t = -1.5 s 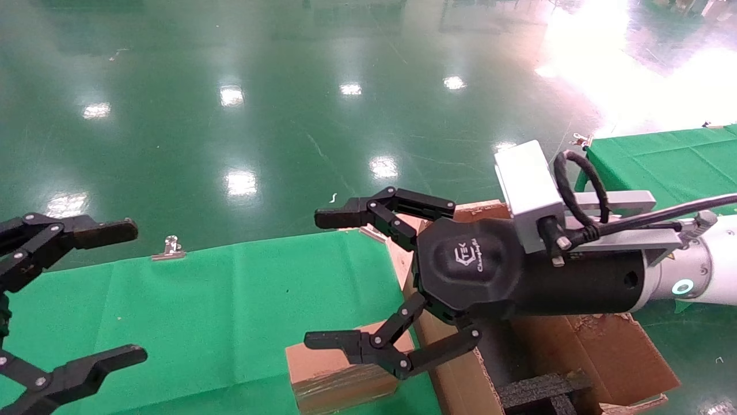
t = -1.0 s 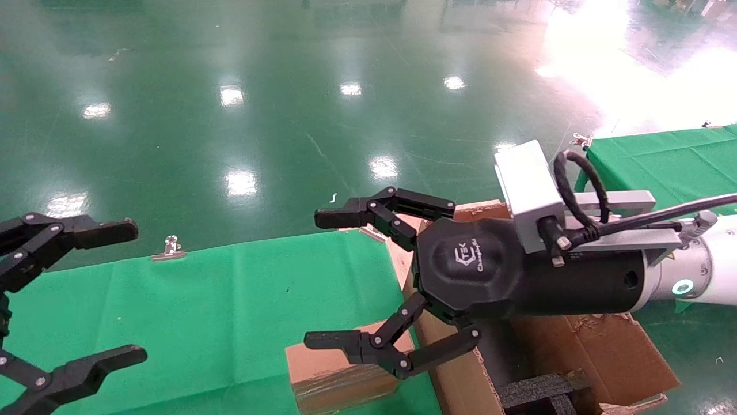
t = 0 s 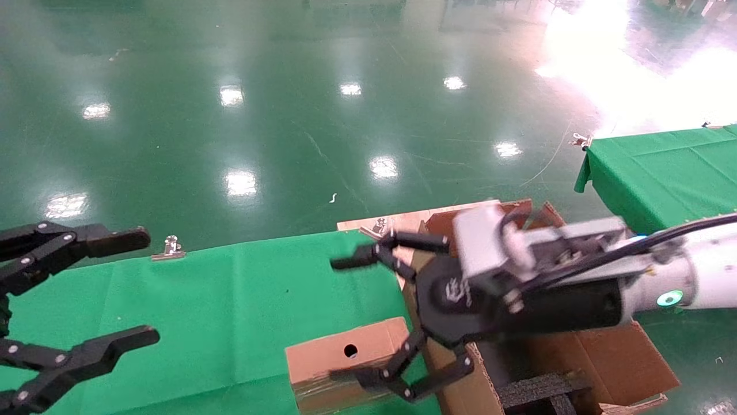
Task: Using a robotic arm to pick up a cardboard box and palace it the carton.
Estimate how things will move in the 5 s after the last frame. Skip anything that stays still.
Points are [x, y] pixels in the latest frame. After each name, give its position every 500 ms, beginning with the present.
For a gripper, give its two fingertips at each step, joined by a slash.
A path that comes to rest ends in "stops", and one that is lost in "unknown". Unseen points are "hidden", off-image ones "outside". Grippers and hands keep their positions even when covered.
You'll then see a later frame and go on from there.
small brown cardboard box: [351, 368] [351, 368] [351, 368] [351, 368] [350, 366] [349, 365] [364, 270] [378, 174] [448, 181] [531, 213] [582, 235]
robot's left gripper: [53, 363]/[50, 263] [70, 332]/[67, 281] [74, 311]/[73, 297] [74, 309]/[74, 299] [72, 326]/[69, 285] [58, 356]/[54, 266] [43, 375]/[41, 257] stops
robot's right gripper: [336, 369]/[335, 284] [362, 382]/[350, 317] [365, 373]/[346, 318] [365, 371]/[343, 319] [361, 370]/[341, 323] [355, 364]/[342, 333] [351, 333]/[344, 312] [378, 202]/[374, 184] [428, 163]/[426, 149] [540, 196]/[540, 184] [593, 236]/[594, 225]

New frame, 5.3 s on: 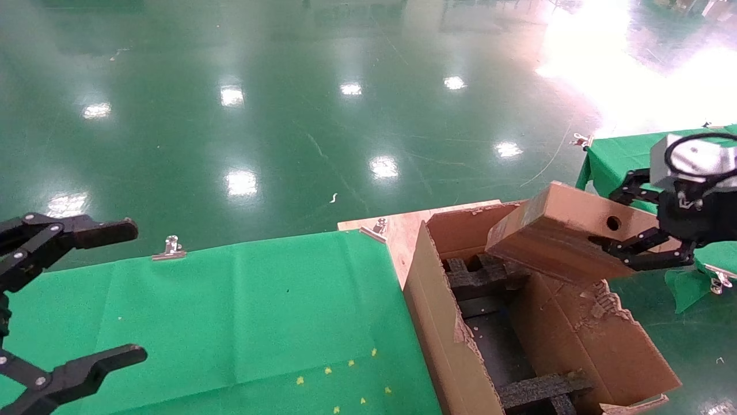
small brown cardboard box: [579, 233] [603, 252] [602, 270] [599, 288] [589, 304] [578, 309] [567, 313] [558, 318] [554, 322] [551, 326] [550, 328]
robot's right gripper: [592, 236]/[594, 225] [601, 243]/[607, 237] [602, 255]/[610, 252] [601, 275]/[609, 273] [591, 293]/[599, 291] [577, 297]/[584, 295] [563, 300]/[570, 297] [554, 308]/[560, 305] [548, 317]/[554, 314] [542, 324]/[548, 321] [543, 321]/[554, 315]

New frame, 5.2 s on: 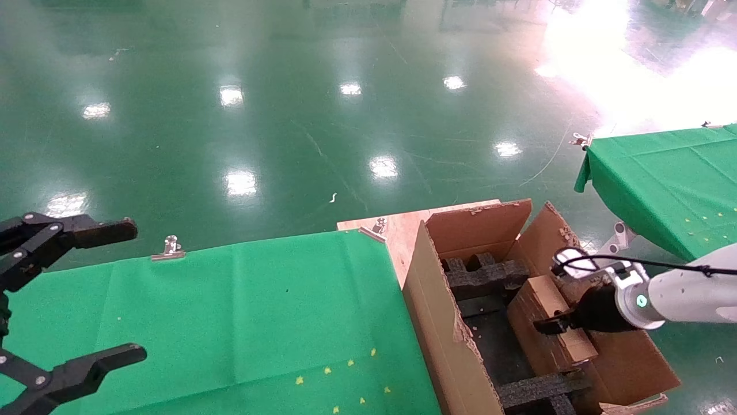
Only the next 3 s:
small brown cardboard box: [550, 329] [531, 335] stops
robot's right gripper: [543, 317]/[558, 308] [525, 266]/[551, 250] [465, 177]/[495, 152] [447, 173]/[477, 146] [398, 201]/[424, 169] [349, 233]/[371, 191] [317, 269]/[333, 208]

